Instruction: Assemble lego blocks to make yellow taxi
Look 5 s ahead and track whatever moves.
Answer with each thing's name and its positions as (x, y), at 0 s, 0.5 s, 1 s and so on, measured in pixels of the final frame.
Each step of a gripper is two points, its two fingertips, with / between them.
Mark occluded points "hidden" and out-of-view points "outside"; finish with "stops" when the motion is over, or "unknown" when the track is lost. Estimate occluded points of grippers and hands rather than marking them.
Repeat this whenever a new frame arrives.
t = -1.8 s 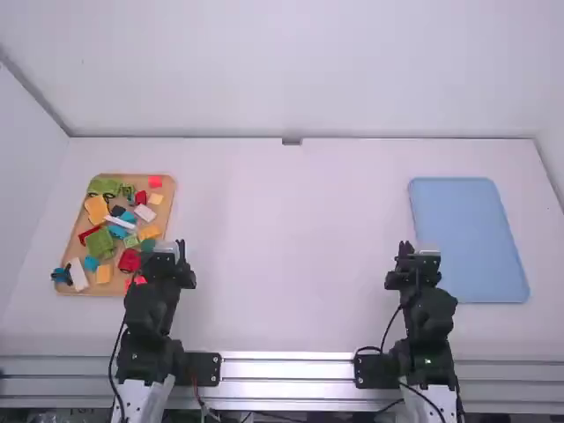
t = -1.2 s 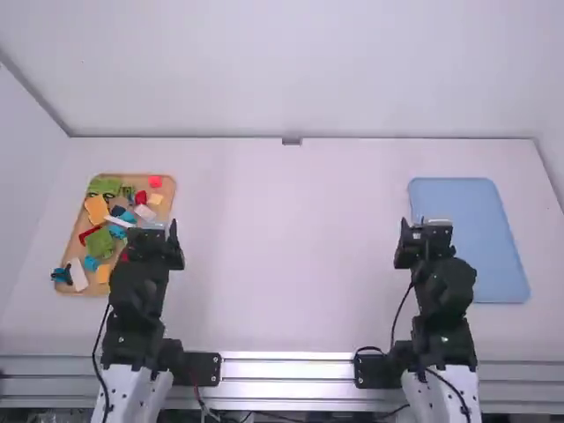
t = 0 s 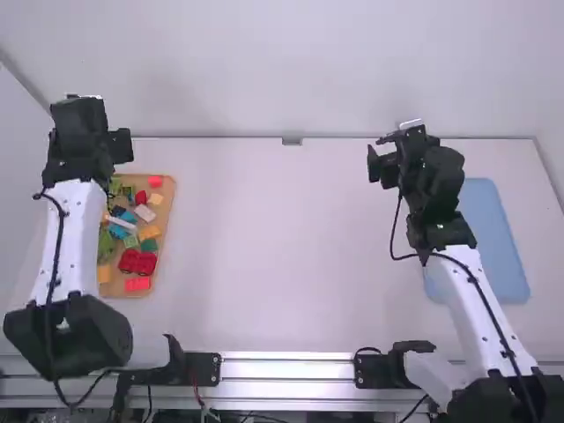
yellow wheeled car base: (96, 209) (96, 209) (96, 209) (96, 209) (96, 209) (96, 209) (96, 210) (96, 211) (90, 203) (95, 182) (233, 172)
robot's left gripper: (68, 143)/(115, 140) (60, 162)/(105, 156) (46, 183)/(91, 175) (60, 188)/(101, 181) (70, 216)/(103, 202) (79, 219)/(110, 205) (84, 222)/(113, 209) (90, 222)/(114, 210) (93, 221)/(110, 214) (91, 187)/(110, 180) (216, 178)/(231, 188)

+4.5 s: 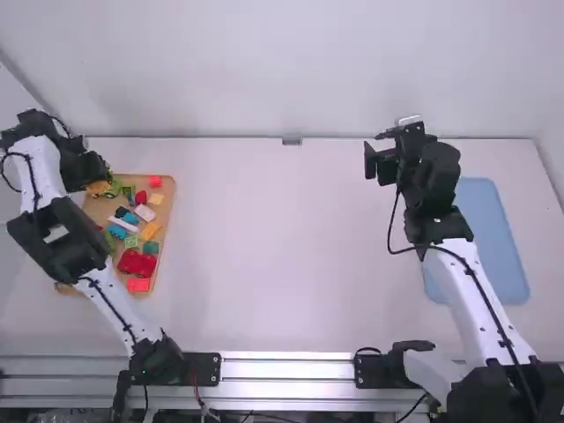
yellow wheeled car base: (95, 182) (233, 172) (284, 248) (286, 256) stops
robot's left gripper: (91, 187)/(110, 180) (216, 178)/(231, 188) (276, 238)/(276, 257) (281, 246)/(280, 265) (282, 243)/(281, 269) (277, 238)/(277, 271) (202, 168)/(232, 185) (104, 159)/(145, 158) (92, 201)/(127, 177) (88, 234)/(99, 199) (61, 247)/(65, 208)

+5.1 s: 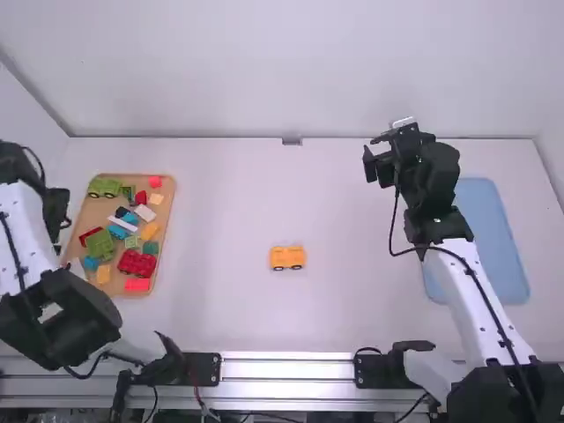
small yellow brick: (103, 274) (103, 274) (103, 274) (103, 274) (103, 274) hidden hidden hidden hidden (273, 169) (279, 171)
robot's left gripper: (51, 253)/(59, 213) (48, 278)/(78, 245) (65, 265)/(102, 246) (88, 280)/(114, 273) (95, 284)/(115, 279) (99, 284)/(112, 281) (91, 268)/(101, 265) (136, 194)/(147, 197) (246, 170)/(251, 179) (274, 171)/(276, 180) (279, 173)/(281, 183)
robot's right gripper: (365, 147)/(408, 131) (366, 145)/(408, 129) (366, 145)/(408, 129) (366, 142)/(409, 126) (366, 141)/(410, 125) (366, 140)/(410, 124) (359, 138)/(401, 119) (339, 131)/(376, 112) (306, 157)/(314, 129) (284, 182)/(277, 152) (278, 178)/(274, 162)

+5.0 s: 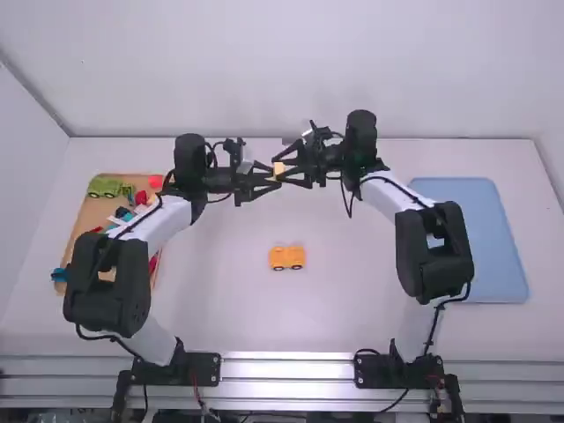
small yellow brick: (279, 171) hidden hidden hidden hidden hidden hidden (329, 256) stops
robot's left gripper: (279, 173)/(281, 183) (278, 162)/(282, 195) (250, 168)/(272, 186) (240, 165)/(266, 182) (236, 163)/(263, 181) (236, 164)/(262, 182) (236, 165)/(262, 183) (243, 183)/(264, 205) (269, 216)/(267, 250) (273, 228)/(268, 264) (272, 221)/(273, 257)
robot's right gripper: (278, 178)/(274, 162) (278, 171)/(276, 163) (312, 155)/(317, 151) (322, 216)/(327, 208) (324, 256)/(325, 247) (323, 262)/(324, 248) (327, 274)/(330, 243) (322, 238)/(325, 203) (326, 242)/(330, 208) (324, 255)/(327, 221) (324, 264)/(330, 230)

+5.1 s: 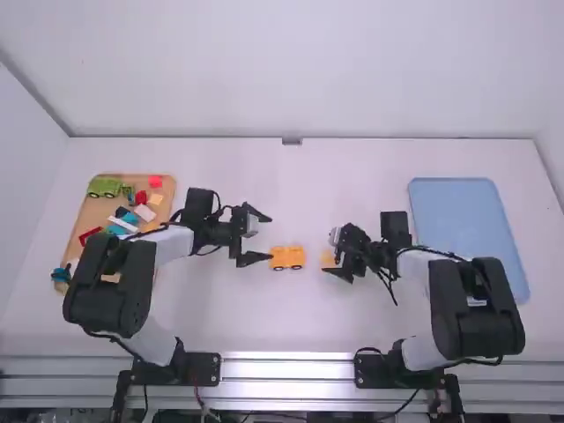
small yellow brick: (329, 256) (329, 256) (329, 257) (328, 250) (323, 245) (317, 243) (311, 242) (307, 242) (299, 241) stops
robot's left gripper: (272, 221)/(273, 256) (273, 221)/(274, 255) (273, 221)/(274, 256) (273, 222)/(274, 256) (282, 234)/(284, 266) (284, 238)/(286, 269) (285, 245)/(285, 266) (285, 242)/(286, 260) stops
robot's right gripper: (323, 268)/(329, 235) (328, 271)/(335, 242) (325, 265)/(328, 252) (327, 254)/(329, 245) (315, 247)/(316, 237) (312, 248)/(312, 238) (311, 247)/(312, 237) (306, 248)/(307, 238) (296, 245)/(297, 235) stops

